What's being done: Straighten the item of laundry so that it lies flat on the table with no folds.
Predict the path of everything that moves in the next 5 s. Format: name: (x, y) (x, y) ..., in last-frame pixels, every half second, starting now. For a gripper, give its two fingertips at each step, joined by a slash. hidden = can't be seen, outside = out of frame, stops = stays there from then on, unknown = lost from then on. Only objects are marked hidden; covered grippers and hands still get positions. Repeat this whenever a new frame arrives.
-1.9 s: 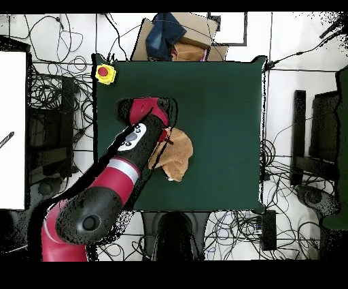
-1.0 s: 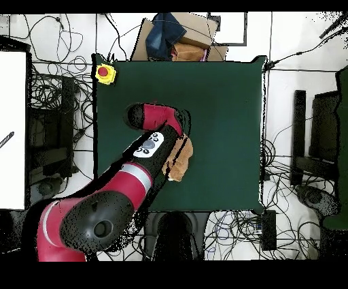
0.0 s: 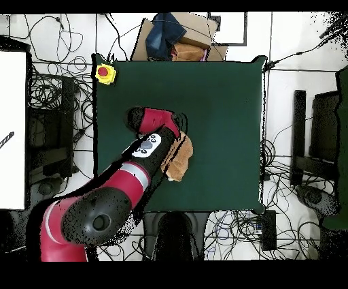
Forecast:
gripper: (164, 137)/(171, 141) (153, 135)/(159, 141) (147, 125)/(153, 131) (164, 123)/(169, 129) (166, 134)/(172, 139) (164, 133)/(170, 138) (162, 128)/(168, 133) (159, 127)/(165, 131) (159, 127)/(164, 132) (161, 130)/(166, 135) (169, 135)/(173, 139)

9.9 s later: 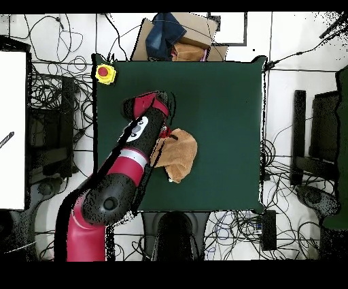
gripper: (173, 131)/(177, 136) (174, 131)/(178, 137) (174, 131)/(177, 137) (173, 131)/(177, 137) (173, 131)/(177, 136) (173, 131)/(177, 136) (175, 135)/(175, 136) (175, 136)/(175, 136) (175, 136)/(175, 136) (172, 135)/(172, 135) (167, 134)/(167, 134)

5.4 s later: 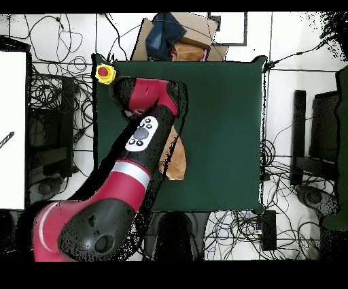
tan towel: (165, 149) (157, 147) (151, 148) (147, 149) (145, 147) stops
gripper: (161, 126)/(161, 126) (150, 121)/(150, 121) (146, 120)/(146, 120) (137, 123)/(137, 123) (130, 122)/(130, 122) (127, 125)/(127, 125) (131, 133)/(131, 133) (130, 132)/(130, 132) (130, 131)/(133, 138) (130, 131)/(134, 138) (135, 128)/(138, 136)

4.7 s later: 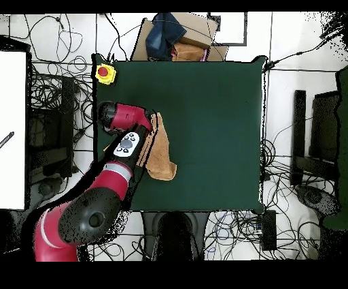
gripper: (130, 131)/(134, 138) (147, 122)/(150, 131) (199, 119)/(202, 128) (234, 131)/(241, 139) (257, 145)/(263, 152) (261, 150)/(268, 157) (254, 143)/(261, 149) (251, 143)/(259, 149) (255, 143)/(263, 151) (242, 145)/(251, 152) (223, 145)/(231, 151)

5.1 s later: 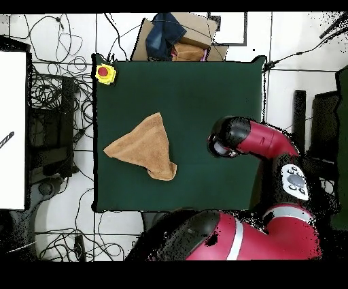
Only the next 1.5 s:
gripper: (219, 145)/(227, 151) (207, 142)/(215, 148) (194, 139)/(202, 144) (184, 131)/(192, 136)

